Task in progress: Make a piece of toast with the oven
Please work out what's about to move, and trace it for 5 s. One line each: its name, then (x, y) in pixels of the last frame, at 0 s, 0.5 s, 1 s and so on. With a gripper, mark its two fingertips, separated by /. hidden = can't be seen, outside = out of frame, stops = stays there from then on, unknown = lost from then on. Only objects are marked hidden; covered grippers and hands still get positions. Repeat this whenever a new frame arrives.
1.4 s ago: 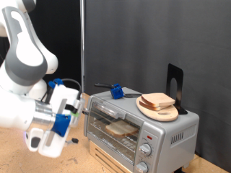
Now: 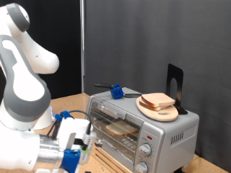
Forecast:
gripper: outside/(100, 147) outside/(117, 158) outside/(123, 167) outside/(127, 167) outside/(135, 162) outside/(139, 160) outside/(143, 159) outside/(143, 158) outside/(143, 167) (141, 172)/(142, 168) (142, 172)/(142, 168)

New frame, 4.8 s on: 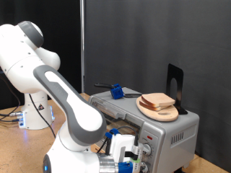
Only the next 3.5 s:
gripper: (142, 172)/(142, 168) (142, 172)/(142, 168) (142, 171)/(141, 167) (142, 171)/(141, 167) (141, 171)/(141, 167) (141, 171)/(141, 167) (141, 171)/(141, 167) outside/(134, 159)

